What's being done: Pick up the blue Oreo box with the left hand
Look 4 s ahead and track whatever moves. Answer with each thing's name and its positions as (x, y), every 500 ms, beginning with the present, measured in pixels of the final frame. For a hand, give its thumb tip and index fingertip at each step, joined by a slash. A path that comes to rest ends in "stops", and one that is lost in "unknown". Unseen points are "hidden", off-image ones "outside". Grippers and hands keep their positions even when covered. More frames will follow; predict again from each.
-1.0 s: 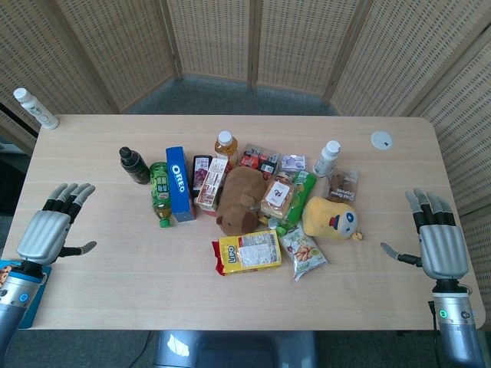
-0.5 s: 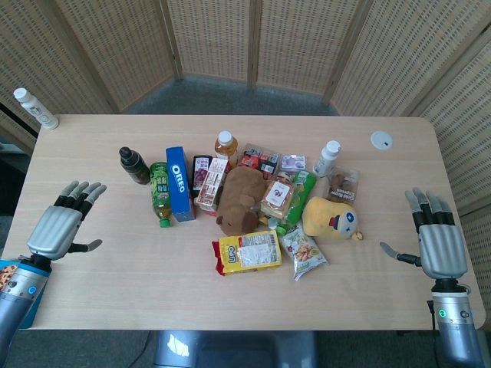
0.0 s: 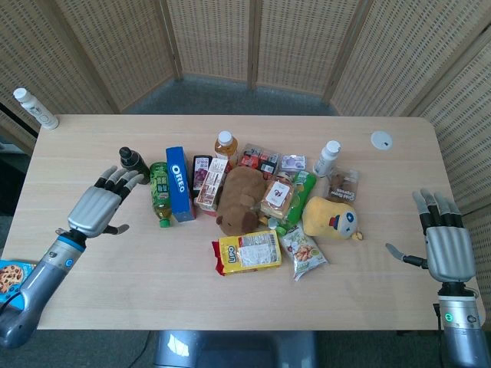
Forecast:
blue Oreo box: (180, 184) (180, 184) (180, 184) (182, 183) (176, 185) (186, 179) (191, 174) (190, 163) (183, 152)
green tea bottle: (160, 192) (160, 192) (160, 192) (160, 193) (154, 201) stops
black bottle: (135, 166) (135, 166) (135, 166) (133, 167) (122, 169) (122, 169) (122, 169) (122, 169) hidden
dark purple juice bottle: (201, 178) (201, 178) (201, 177) (203, 175) (204, 170) (205, 163) stops
white and pink carton: (213, 185) (213, 185) (213, 185) (214, 184) (221, 179) (226, 166) stops
amber drink bottle: (226, 150) (226, 150) (226, 150) (226, 150) (229, 143) (235, 130) stops
left robot hand: (128, 226)/(143, 176) (159, 215)/(180, 170) (174, 208)/(196, 171) (178, 206)/(198, 177) (184, 207)/(199, 182) (196, 199)/(208, 170) (198, 193)/(209, 162) (193, 180)/(203, 146) (184, 169)/(193, 132)
right robot hand: (387, 245)/(414, 192) (399, 247)/(430, 195) (412, 249)/(447, 198) (422, 252)/(461, 202) (420, 251)/(458, 202) (421, 253)/(460, 203) (418, 252)/(455, 202) (413, 251)/(449, 201) (412, 253)/(449, 204)

